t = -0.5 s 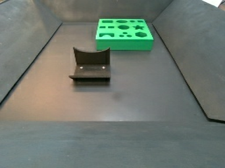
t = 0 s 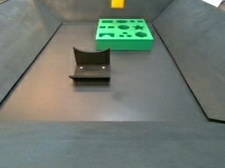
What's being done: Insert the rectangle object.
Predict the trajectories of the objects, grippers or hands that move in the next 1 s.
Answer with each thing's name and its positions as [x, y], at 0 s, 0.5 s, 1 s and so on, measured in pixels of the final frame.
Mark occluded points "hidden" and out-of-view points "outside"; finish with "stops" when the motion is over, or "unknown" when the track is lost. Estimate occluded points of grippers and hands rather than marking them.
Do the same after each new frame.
yellow rectangular block: [117, 4] [112, 9] [109, 11]

